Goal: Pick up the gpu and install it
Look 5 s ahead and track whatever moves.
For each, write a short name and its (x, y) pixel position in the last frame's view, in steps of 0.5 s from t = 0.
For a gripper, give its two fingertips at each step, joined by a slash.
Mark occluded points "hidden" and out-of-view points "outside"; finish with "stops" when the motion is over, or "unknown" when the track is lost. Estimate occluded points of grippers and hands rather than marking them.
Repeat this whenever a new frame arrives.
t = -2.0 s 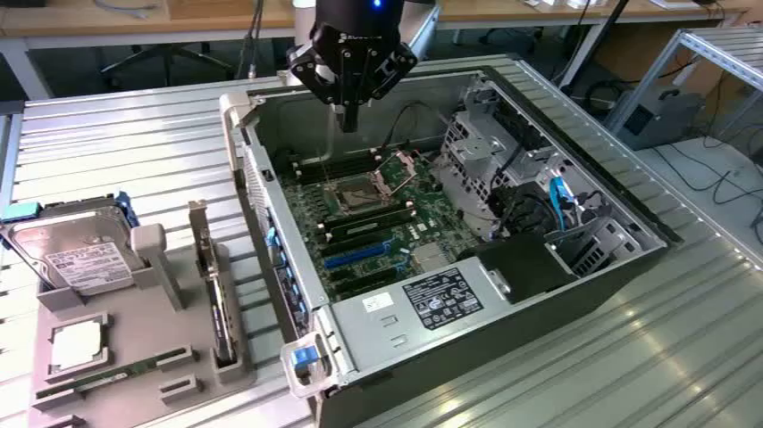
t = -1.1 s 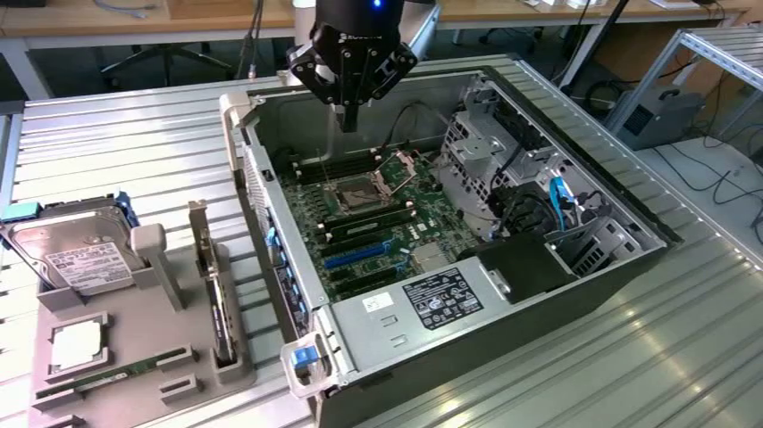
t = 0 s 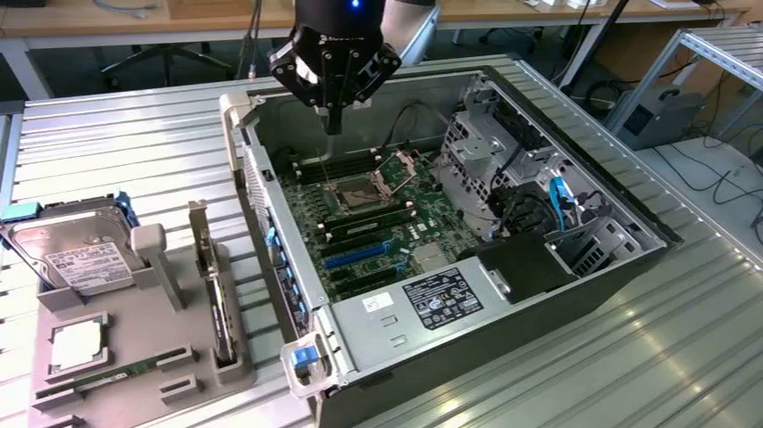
black two-finger robot gripper: (330, 133)/(337, 133) (322, 135)/(330, 135) (315, 136)/(322, 136) (307, 137)/(314, 137) (298, 139)/(305, 138) (288, 140)/(295, 140) (278, 142)/(285, 141) (271, 143)/(278, 142) (265, 144)/(272, 143) (260, 145)/(267, 144) (255, 146)/(262, 145)

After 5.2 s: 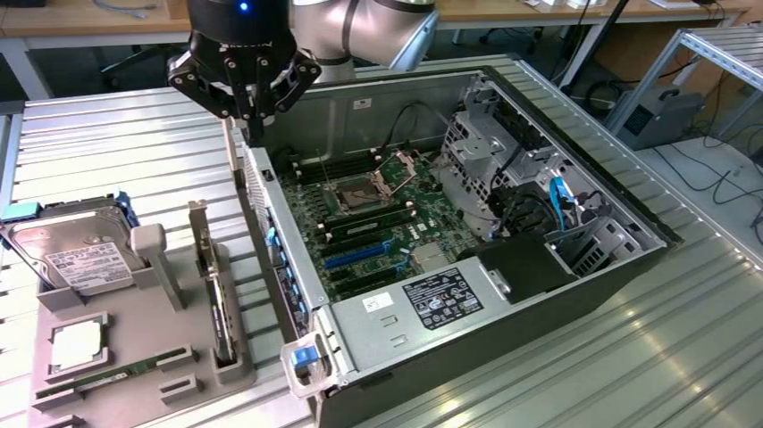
black two-finger robot gripper: (253, 146)/(260, 145) (245, 148)/(253, 146) (237, 149)/(245, 148) (228, 151)/(236, 149) (216, 153)/(224, 152) (203, 155)/(212, 154) (193, 157)/(202, 156) (184, 158)/(194, 157) (176, 160)/(186, 159) (172, 163)/(182, 161) (171, 166)/(181, 165)

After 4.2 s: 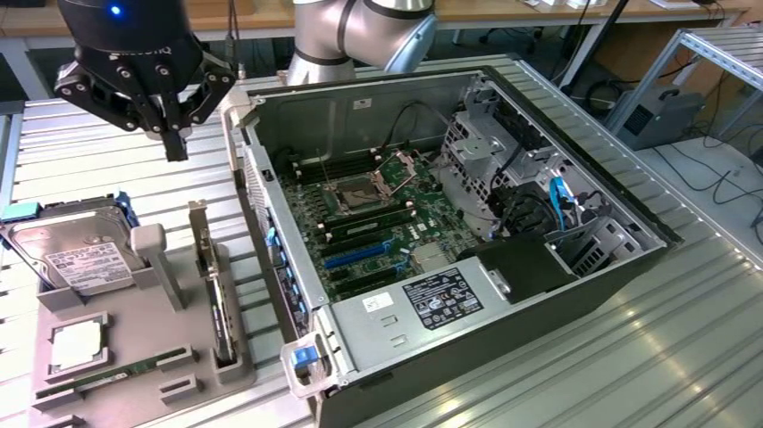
black two-finger robot gripper: (173, 160)/(182, 159) (171, 164)/(181, 163) (170, 167)/(180, 166) (169, 171)/(179, 170) (167, 174)/(178, 173) (168, 180)/(178, 178) (169, 185)/(179, 183) (170, 191)/(180, 189) (170, 198)/(181, 195) (171, 204)/(182, 202) (172, 210)/(183, 208)

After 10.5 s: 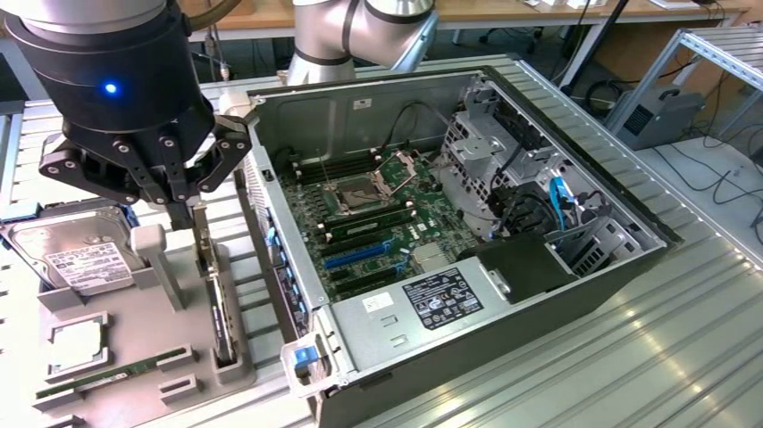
black two-finger robot gripper: (176, 228)/(187, 226) (177, 228)/(188, 226) (178, 228)/(188, 226) (178, 228)/(189, 226) (179, 228)/(189, 226) (178, 234)/(195, 230) (176, 240)/(202, 235) (175, 247)/(209, 240) (176, 252)/(213, 245) (178, 256)/(214, 249) (181, 264)/(217, 257)

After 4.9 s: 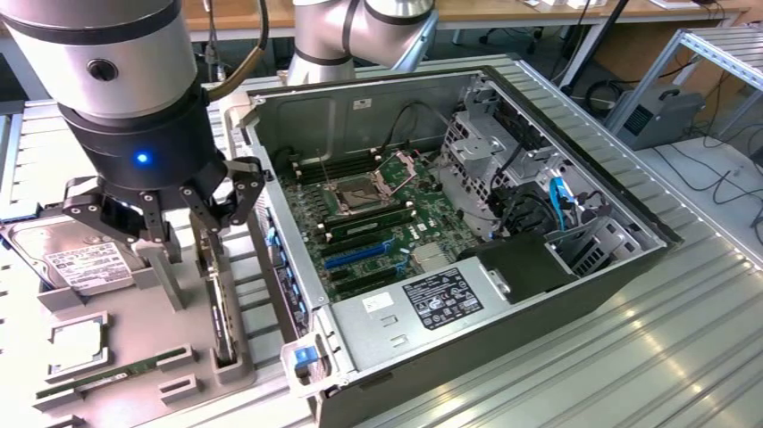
black two-finger robot gripper: (180, 260)/(216, 253) (187, 277)/(220, 270) (191, 288)/(223, 281) (192, 291)/(224, 284) (193, 295)/(225, 287) (195, 298)/(226, 291) (196, 301)/(227, 294) (197, 304)/(228, 297) (198, 307)/(229, 300) stops

